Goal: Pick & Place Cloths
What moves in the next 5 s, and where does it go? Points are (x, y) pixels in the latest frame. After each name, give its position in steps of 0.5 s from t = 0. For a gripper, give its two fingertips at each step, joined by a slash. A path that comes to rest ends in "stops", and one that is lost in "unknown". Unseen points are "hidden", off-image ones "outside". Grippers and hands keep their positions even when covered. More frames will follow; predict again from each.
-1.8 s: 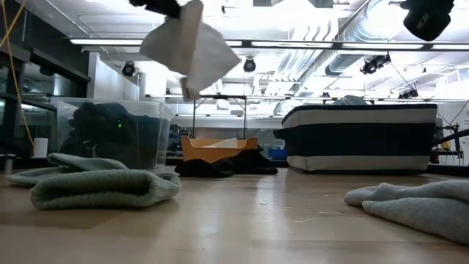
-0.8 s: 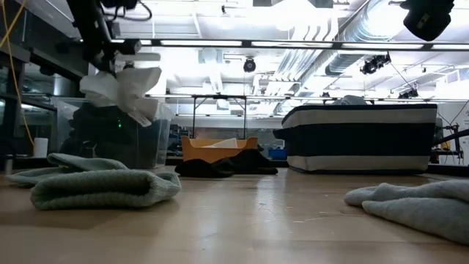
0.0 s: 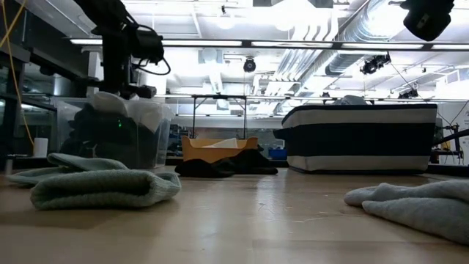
white cloth: (129, 111) (126, 114) (124, 118) (121, 114) (118, 111) stops
robot's left gripper: (118, 120)/(119, 120) (113, 134)/(114, 134) (110, 142)/(111, 143) (108, 128)/(119, 131) (117, 103)/(134, 106) (149, 91)/(163, 89) (164, 99)/(177, 96) (129, 94)/(134, 93) (108, 93)/(108, 93) (106, 114)/(106, 114) (114, 105)/(114, 105)

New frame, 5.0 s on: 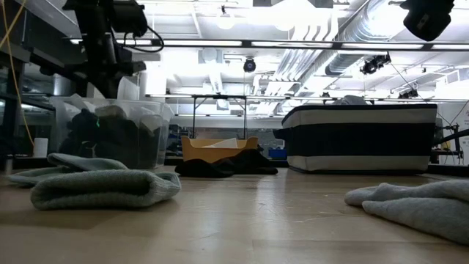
black sock: (228, 165) (228, 165) (228, 165) (228, 165) (228, 165) (228, 165) (228, 165) (228, 165) (233, 165) (232, 166) (226, 155)
robot's left gripper: (114, 105)/(114, 105) (87, 92)/(87, 92) (83, 111)/(83, 111) (97, 103)/(97, 103) (153, 89)/(153, 89) (189, 108)/(189, 108) (207, 130)/(202, 126) (223, 147)/(219, 150) (230, 165)/(229, 172) (216, 180)/(215, 182) (212, 160)/(212, 160)

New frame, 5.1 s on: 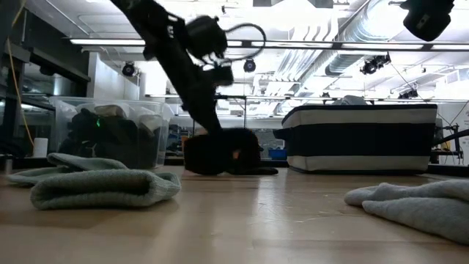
black sock: (225, 153) (238, 121) (244, 91) (224, 94) (219, 103) (224, 122) (221, 120) (221, 126) (221, 133) (220, 138) (220, 142)
robot's left gripper: (220, 140)/(220, 140) (229, 83)/(229, 83) (231, 53)/(231, 53) (210, 58)/(210, 58) (212, 74)/(212, 74) (223, 107)/(223, 107) (218, 103)/(218, 103) (215, 96)/(215, 96) (217, 110)/(217, 110) (211, 136)/(211, 136) (210, 132)/(214, 133)

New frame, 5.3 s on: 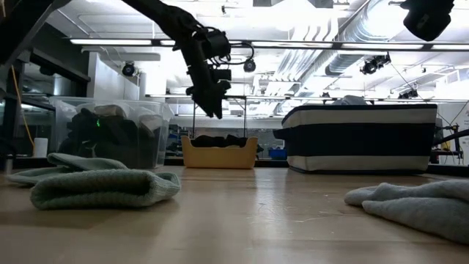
robot's left gripper: (212, 118)/(220, 119) (219, 130)/(221, 130) (210, 127)/(210, 127) (181, 92)/(181, 91) (88, 92)/(88, 91) outside outside outside outside (91, 100)/(90, 100) (187, 70)/(187, 70)

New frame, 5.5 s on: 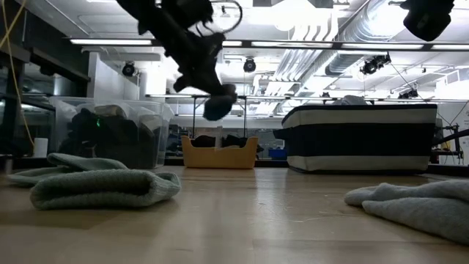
small blue sock: (220, 105) (225, 112) (217, 131) (212, 145) stops
robot's left gripper: (222, 96)/(222, 95) (228, 106)/(228, 106) (220, 124)/(220, 124) (215, 149)/(215, 149) (215, 144)/(216, 144) (220, 125)/(223, 128) (198, 102)/(195, 98) (165, 88)/(158, 71) (122, 107)/(123, 99) (118, 144)/(122, 141) (100, 172)/(112, 175)

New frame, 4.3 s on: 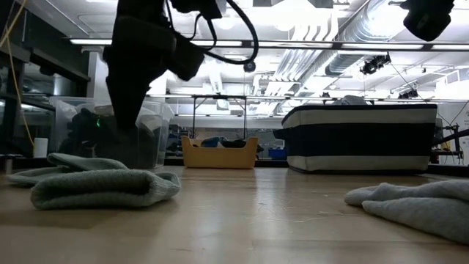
pale green sock: (97, 183) (97, 183) (95, 182) (92, 175) (135, 149) (216, 102) (223, 96) (222, 111) (221, 126) (220, 137) (218, 142)
robot's left gripper: (121, 127)/(124, 123) (106, 159)/(114, 159) (95, 181)/(105, 185) (90, 193)/(90, 194) (157, 128)/(158, 128) (212, 78)/(212, 77) (214, 78)/(214, 77) (215, 96)/(215, 96) (221, 118)/(221, 118) (218, 136)/(218, 136) (210, 145)/(210, 145)

